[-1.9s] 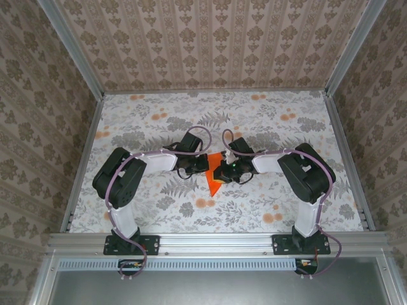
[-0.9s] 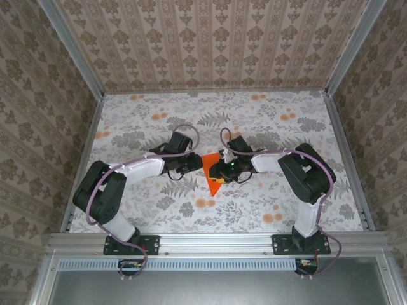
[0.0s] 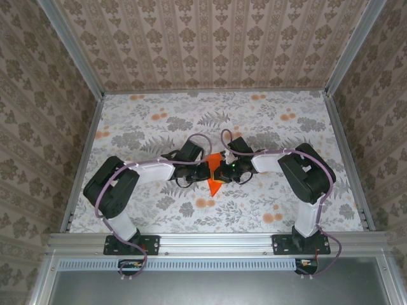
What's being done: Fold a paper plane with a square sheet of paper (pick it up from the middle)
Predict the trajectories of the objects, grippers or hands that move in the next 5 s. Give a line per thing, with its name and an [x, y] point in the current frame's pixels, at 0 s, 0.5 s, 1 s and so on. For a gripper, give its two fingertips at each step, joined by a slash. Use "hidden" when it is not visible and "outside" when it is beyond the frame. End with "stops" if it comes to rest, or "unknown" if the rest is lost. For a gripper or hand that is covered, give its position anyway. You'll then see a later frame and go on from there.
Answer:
robot's left gripper: [209, 176]/[209, 176] [209, 179]/[209, 179] [209, 179]/[209, 179] [210, 177]/[210, 177] [217, 183]/[218, 183] [217, 188]/[218, 188] [216, 190]/[216, 190] [216, 193]/[217, 193] [215, 194]/[215, 194] [216, 191]/[216, 191] [215, 191]/[215, 191]
robot's right gripper: [213, 180]/[214, 180] [214, 181]/[215, 181] [219, 178]/[219, 178] [221, 180]/[221, 180] [223, 180]/[223, 180] stops

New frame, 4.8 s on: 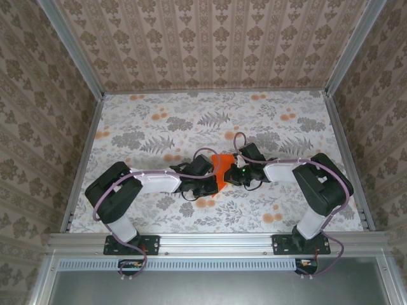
robot's left gripper: [215, 191]/[215, 191] [215, 191]/[215, 191] [215, 191]/[215, 191] [213, 190]/[213, 190] [207, 189]/[207, 189] [211, 184]/[211, 184] [213, 185]/[213, 185] [205, 191]/[205, 191] [201, 190]/[201, 190] [214, 179]/[215, 179] [210, 182]/[210, 182]
robot's right gripper: [224, 180]/[224, 180] [222, 185]/[222, 185] [222, 184]/[223, 184] [237, 169]/[238, 169] [220, 179]/[221, 179] [219, 179]/[219, 180] [219, 179]/[219, 180] [219, 180]/[220, 180] [222, 181]/[223, 181] [230, 171]/[237, 175] [230, 175]/[238, 180]

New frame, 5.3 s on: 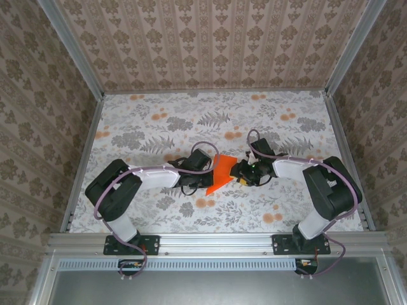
orange paper sheet: [221, 171] [221, 171] [221, 171] [221, 171] [221, 171] [223, 170] [231, 168] [233, 168] [234, 169] [237, 170] [231, 171]
robot's left gripper: [210, 182]/[210, 182] [210, 182]/[210, 182] [210, 182]/[210, 182] [210, 182]/[210, 182] [210, 182]/[210, 182] [207, 176]/[212, 175] [211, 169]/[224, 173] [219, 175]/[231, 185] [226, 176]/[232, 182] [229, 178]/[230, 179] [221, 178]/[223, 179]
robot's right gripper: [230, 176]/[237, 181] [229, 176]/[233, 179] [229, 175]/[234, 178] [229, 174]/[233, 177] [227, 174]/[230, 177] [227, 175]/[228, 175] [238, 169]/[238, 169] [238, 170]/[238, 170] [237, 170]/[238, 171] [238, 161]/[247, 172] [238, 164]/[247, 171]

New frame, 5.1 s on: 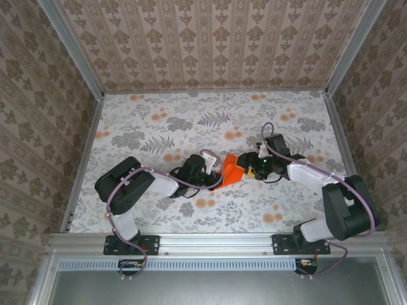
robot's left gripper: [222, 178]/[223, 178] [225, 176]/[226, 176] [226, 179]/[227, 179] [227, 178]/[227, 178] [228, 179]/[228, 179] [229, 177]/[229, 177] [228, 177]/[231, 177] [222, 173]/[226, 172] [230, 175]/[234, 175] [230, 177]/[233, 177] [227, 177]/[228, 177]

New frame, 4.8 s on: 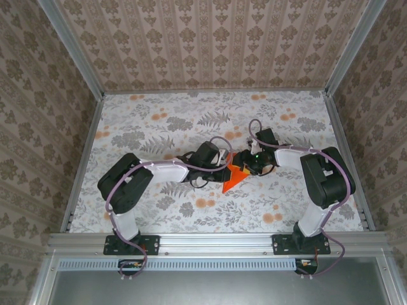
robot's right gripper: [233, 165]/[241, 170] [233, 166]/[241, 170] [234, 167]/[242, 171] [234, 168]/[242, 172] [234, 169]/[242, 172] [234, 169]/[242, 172] [234, 170]/[242, 172] [234, 167]/[242, 170] [233, 163]/[235, 164] [231, 167]/[232, 168] [236, 168]/[237, 169]

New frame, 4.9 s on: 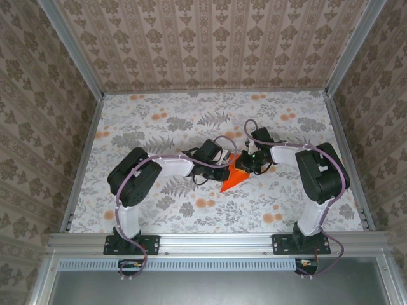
robot's left gripper: [227, 177]/[227, 177] [227, 173]/[227, 173] [230, 174]/[230, 174] [220, 172]/[225, 171] [224, 173]/[227, 172] [229, 172]/[229, 172] [234, 174]/[234, 174] [236, 176]/[236, 176] [234, 170]/[234, 170] stops
robot's right gripper: [236, 168]/[237, 169] [236, 169]/[237, 169] [235, 169]/[237, 169] [236, 169]/[238, 170] [235, 169]/[237, 170] [236, 165]/[241, 168] [245, 174]/[249, 176] [246, 173]/[249, 174] [241, 168]/[247, 171] stops

